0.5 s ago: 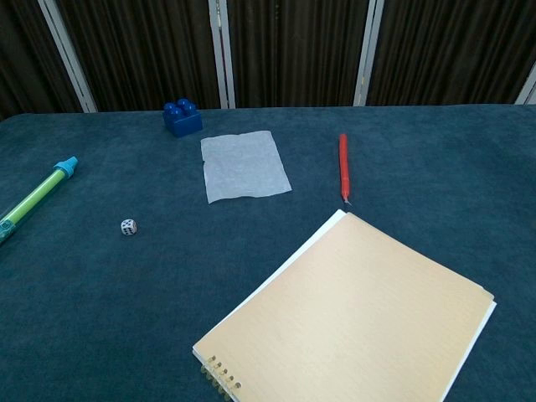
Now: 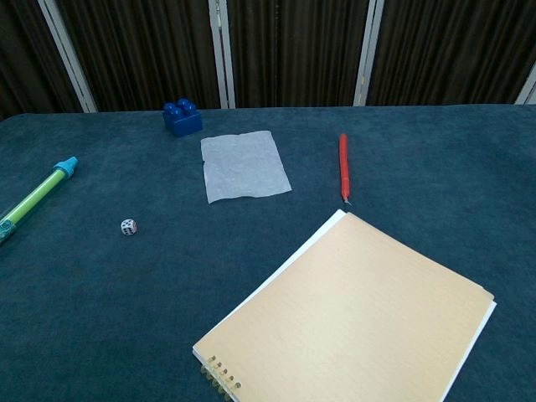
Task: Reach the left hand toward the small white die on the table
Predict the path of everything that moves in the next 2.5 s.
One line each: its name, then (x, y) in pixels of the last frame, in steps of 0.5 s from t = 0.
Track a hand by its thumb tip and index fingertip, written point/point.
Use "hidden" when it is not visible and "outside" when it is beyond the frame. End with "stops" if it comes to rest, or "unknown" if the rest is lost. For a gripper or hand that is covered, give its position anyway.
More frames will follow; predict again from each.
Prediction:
small white die: (128, 227) (128, 227) (128, 227) (126, 229) (120, 236) (120, 236)
left robot hand: outside (73, 235)/(113, 205) (91, 246)/(129, 216) (87, 260)/(127, 227) (62, 261)/(106, 229) (27, 214)/(73, 176)

